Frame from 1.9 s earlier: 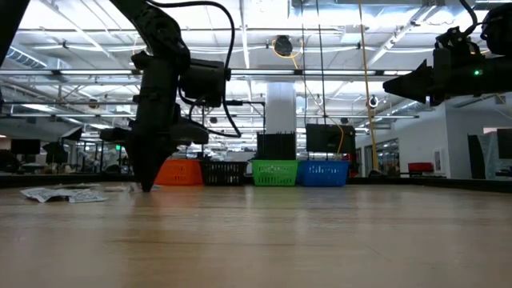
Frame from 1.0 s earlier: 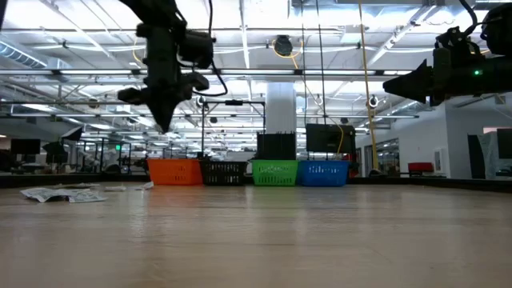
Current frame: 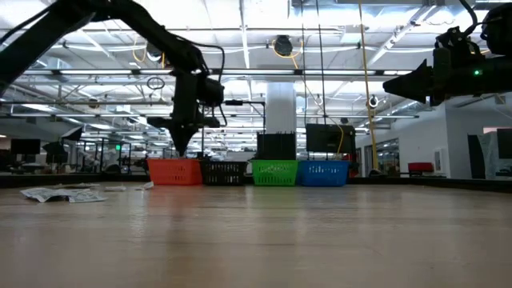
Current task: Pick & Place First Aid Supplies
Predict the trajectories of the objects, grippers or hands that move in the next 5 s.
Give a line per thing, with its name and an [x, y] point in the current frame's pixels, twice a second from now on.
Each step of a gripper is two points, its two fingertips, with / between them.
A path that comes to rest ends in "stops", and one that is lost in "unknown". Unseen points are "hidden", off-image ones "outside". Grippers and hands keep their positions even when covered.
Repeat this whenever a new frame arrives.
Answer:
wrapped adhesive bandage: [78, 186] [78, 186] [78, 186] [78, 186] [78, 186] [78, 186] [78, 186] [76, 186] [76, 184] [109, 151] [141, 132]
robot's left gripper: [180, 156]/[180, 156] [177, 162]/[183, 163] [174, 156]/[189, 156] [186, 128]/[197, 124] [126, 140]/[135, 135] [89, 154]/[100, 151] [77, 180]/[88, 181] [83, 189]/[93, 190] [93, 190]/[94, 190] [121, 155]/[121, 155] [146, 132]/[146, 132]

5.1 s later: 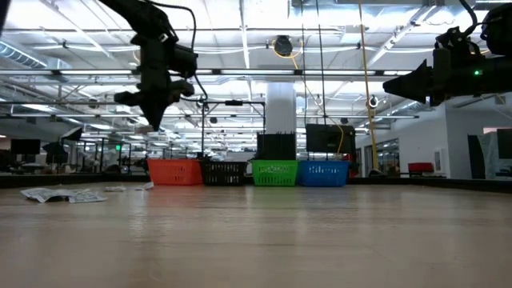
wrapped adhesive bandage: [146, 130] [166, 129] hidden hidden hidden hidden hidden hidden hidden hidden hidden
small white packet: [145, 186] [145, 186] [145, 186] [145, 186] [145, 186] [145, 186] [145, 186] [145, 186] [145, 186] [145, 185] [143, 164]
robot's left gripper: [154, 132]/[154, 132] [172, 134]/[172, 134] [184, 166]/[184, 166] [180, 170]/[190, 169] [176, 152]/[192, 151] [166, 142]/[181, 141] [136, 155]/[162, 156] [133, 174]/[167, 173] [140, 189]/[166, 187] [151, 192]/[155, 191] [152, 167]/[152, 167]

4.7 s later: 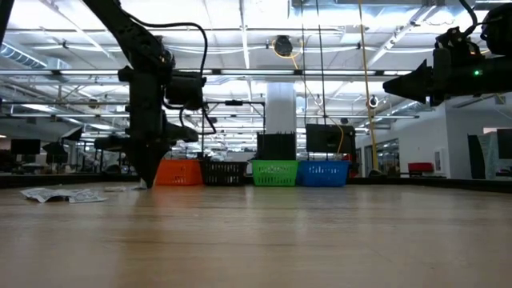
small white packet: [145, 184] [141, 150] [154, 132] [169, 145] hidden hidden hidden hidden hidden hidden hidden
robot's left gripper: [150, 190]/[151, 190] [147, 148]/[147, 148] [159, 137]/[159, 137] [168, 146]/[168, 146] [177, 168]/[179, 168] [173, 167]/[189, 165] [175, 139]/[193, 135] [152, 148]/[175, 145] [103, 154]/[131, 153] [104, 180]/[134, 178] [102, 196]/[130, 194]

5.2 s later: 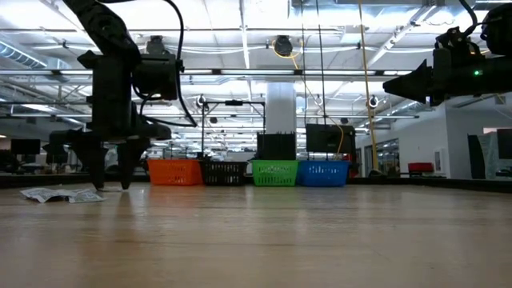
small white packet: [112, 189] [109, 178] [114, 144] [137, 131] [160, 137] [171, 142] hidden hidden hidden hidden hidden
robot's left gripper: [104, 196]/[128, 195] [107, 193]/[108, 193] [113, 146]/[113, 146] [138, 137]/[138, 137] [163, 142]/[163, 142] [175, 147]/[175, 147] [174, 170]/[175, 170] [175, 166]/[191, 162] [194, 149]/[202, 140] [159, 163]/[168, 151] [111, 179]/[131, 167]

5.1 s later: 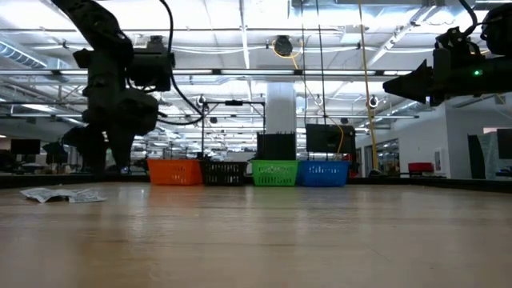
wrapped adhesive bandage: [70, 191] [70, 191] [67, 191] [66, 188] [81, 178] [100, 158] [118, 138] [158, 138] [177, 151] hidden hidden
robot's left gripper: [104, 181]/[125, 170] [67, 196]/[93, 188] [66, 203]/[72, 202] [70, 203]/[70, 203] [93, 177]/[93, 177] [102, 152]/[102, 152] [128, 142]/[128, 142] [161, 140]/[161, 140] [178, 153]/[178, 153] [180, 165]/[182, 165] [176, 154]/[191, 152]

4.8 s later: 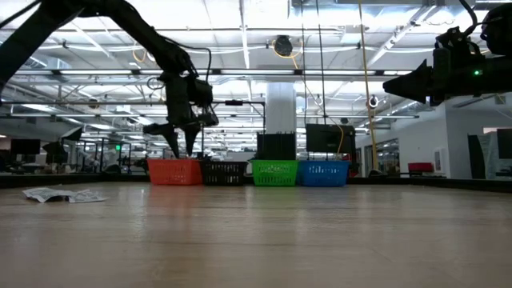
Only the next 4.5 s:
wrapped adhesive bandage: hidden hidden hidden hidden hidden hidden hidden hidden [31, 190] [98, 174]
robot's left gripper: [178, 159]/[189, 157] [168, 152]/[185, 148] [126, 156]/[147, 151] [86, 155]/[110, 150] outside/[1, 144] outside outside outside [56, 193]/[57, 193] [123, 168]/[123, 168]

